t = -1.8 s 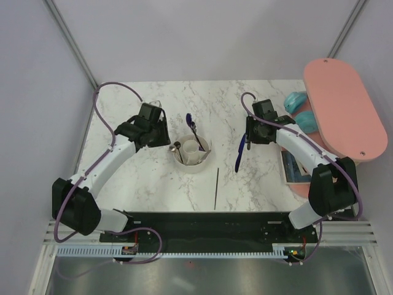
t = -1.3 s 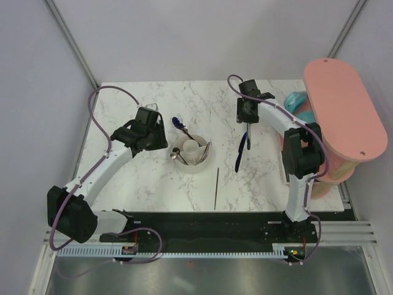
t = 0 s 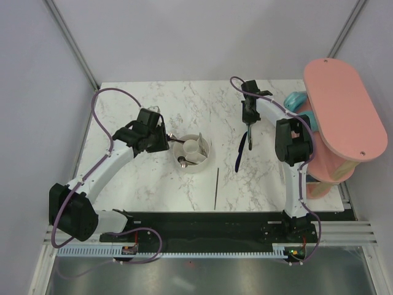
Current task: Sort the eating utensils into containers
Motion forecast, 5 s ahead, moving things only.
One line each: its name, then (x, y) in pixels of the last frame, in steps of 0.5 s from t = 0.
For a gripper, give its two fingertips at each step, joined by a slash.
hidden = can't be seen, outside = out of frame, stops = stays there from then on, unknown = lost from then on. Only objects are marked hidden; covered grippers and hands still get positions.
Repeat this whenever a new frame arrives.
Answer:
teal spoon: (249, 132) (247, 130) (243, 129) (239, 128) (225, 121) (211, 115) (195, 118) (192, 127) (189, 123) (187, 121) (189, 125)
metal fork: (249, 132) (247, 139) stops
dark blue spoon: (178, 140) (178, 141) (178, 141) (178, 141) (180, 139) (182, 136) (183, 135) (183, 135) (181, 137) (184, 137) (187, 134)
robot's left gripper: (161, 148)/(168, 147) (161, 149)/(168, 147) (164, 150)/(171, 148) (168, 155)/(175, 153) (168, 157)/(175, 156) (168, 151)/(175, 150) (166, 147)/(172, 146) (164, 150)/(170, 149) (163, 151)/(170, 150) (169, 155)/(175, 154) (170, 149)/(176, 149)
robot's right gripper: (249, 124)/(249, 124) (247, 130)/(247, 130) (242, 126)/(242, 126) (238, 127)/(238, 127) (221, 116)/(221, 116) (209, 112)/(209, 112) (189, 121)/(189, 121) (190, 126)/(190, 126) (187, 119)/(187, 119) (185, 119)/(185, 119) (188, 126)/(188, 126)

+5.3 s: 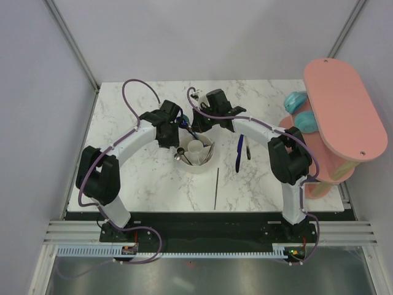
teal spoon: (192, 130) (197, 141) (199, 146) stops
white round divided utensil caddy: (196, 154) (197, 157) (197, 159) (195, 159) (194, 159) (194, 159) (192, 158) (185, 157) (179, 157) stops
dark blue spoon: (191, 132) (193, 135) (191, 139) (193, 137) (195, 136) (196, 136) (194, 136) (185, 135) (177, 134) stops
robot's left gripper: (170, 147)/(177, 147) (171, 147)/(177, 147) (171, 147)/(177, 147) (170, 147)/(177, 147) (166, 144)/(174, 144) (162, 147)/(170, 147) (159, 149)/(166, 148) (157, 150)/(165, 149) (152, 152)/(160, 150) stops
robot's right gripper: (191, 130)/(191, 130) (198, 138)/(200, 137) (200, 142)/(203, 140) (201, 141)/(202, 140) (202, 137)/(206, 135) (203, 143)/(208, 141) (207, 146)/(207, 146) (198, 144)/(198, 144) (186, 142)/(189, 140) (201, 121)/(206, 119) (201, 144)/(207, 141)

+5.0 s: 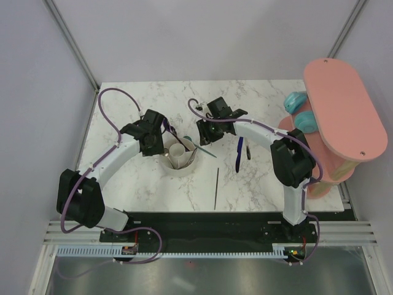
teal spoon: (200, 146) (200, 146) (200, 146) (201, 145) (207, 141) (205, 124) (196, 114) (188, 121) (189, 132) stops
white round divided utensil caddy: (179, 157) (179, 157) (179, 157) (179, 157) (180, 156) (182, 154) (185, 152) (187, 153) stops
dark blue spoon: (176, 135) (175, 135) (174, 136) (174, 136) (176, 135) (179, 134) (183, 132) (186, 132) stops
robot's left gripper: (153, 154)/(160, 153) (153, 155)/(161, 154) (153, 156)/(160, 154) (153, 156)/(160, 155) (155, 159)/(162, 158) (158, 152)/(165, 152) (163, 147)/(169, 148) (168, 146)/(173, 148) stops
robot's right gripper: (201, 144)/(208, 141) (199, 152)/(205, 149) (196, 146)/(201, 144) (199, 143)/(199, 143) (217, 150)/(217, 150) (210, 128)/(210, 128) (197, 107)/(197, 107) (186, 122)/(186, 122) (188, 130)/(188, 130) (186, 122)/(186, 122) (186, 127)/(186, 127)

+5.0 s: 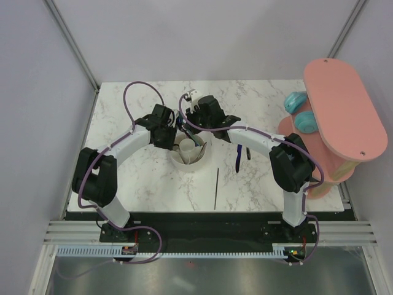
teal spoon: (189, 131) (189, 131) (189, 132) (188, 124) (187, 120) (188, 127) (189, 132) stops
robot's left gripper: (167, 147)/(173, 149) (167, 148)/(173, 149) (167, 148)/(173, 149) (164, 145)/(172, 146) (156, 135)/(166, 135) (144, 131)/(155, 129) (142, 137)/(153, 135) (143, 138)/(153, 137) (143, 140)/(153, 139) stops
robot's right gripper: (186, 126)/(186, 126) (186, 127)/(186, 127) (188, 127)/(188, 127) (187, 118)/(187, 118) (186, 116)/(186, 116) (185, 119)/(185, 119) (190, 129)/(190, 129) (191, 134)/(192, 133) (192, 137)/(193, 137) stops

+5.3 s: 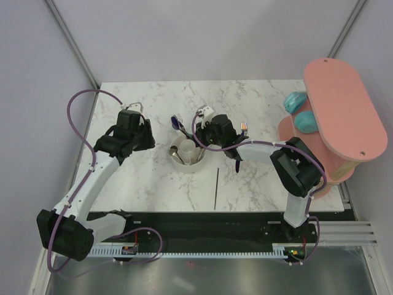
teal spoon: (191, 135) (192, 130) (195, 117) (200, 111) (198, 112) (195, 117) (192, 124) (189, 124) (185, 122) (184, 122) (181, 118)
dark blue spoon: (185, 132) (185, 133) (182, 134) (177, 137) (173, 140) (172, 142) stops
robot's left gripper: (144, 143)/(154, 141) (145, 143)/(155, 142) (148, 143)/(157, 142) (163, 122)/(173, 120) (179, 110)/(187, 107) (180, 118)/(187, 116) (181, 119)/(188, 117) (183, 117)/(185, 116) (187, 118)/(189, 117) (189, 117)/(189, 117) (185, 112)/(185, 112)
robot's right gripper: (192, 139)/(192, 139) (193, 135)/(193, 135) (196, 121)/(196, 121) (202, 110)/(202, 110) (201, 117)/(201, 117) (196, 124)/(196, 124) (193, 129)/(193, 129) (190, 132)/(190, 132) (186, 129)/(186, 129) (181, 135)/(186, 132) (204, 128)/(209, 126)

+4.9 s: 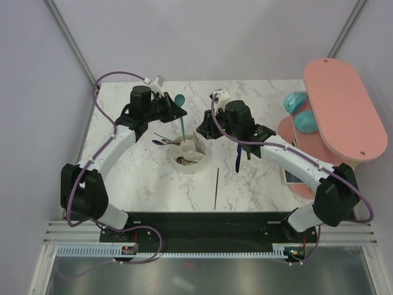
teal spoon: (182, 118) (180, 117) (184, 118) (185, 124) (180, 129) (177, 133) (174, 138) stops
dark blue spoon: (171, 143) (171, 143) (171, 143) (171, 145) (170, 156) stops
robot's left gripper: (186, 113)/(186, 113) (183, 112)/(183, 112) (186, 112)/(186, 112) (189, 122)/(189, 122) (183, 125)/(183, 125) (178, 127)/(180, 127) (174, 132)/(178, 132) (149, 132)/(156, 130) (144, 139)/(151, 136) (142, 151)/(150, 149) (143, 153)/(151, 151)
robot's right gripper: (198, 129)/(203, 127) (213, 135)/(218, 134) (220, 138)/(224, 137) (220, 141)/(225, 140) (219, 150)/(223, 149) (217, 150)/(221, 149) (216, 151)/(220, 150) (214, 147)/(218, 146) (214, 153)/(220, 152) (200, 128)/(207, 126) (199, 138)/(206, 136)

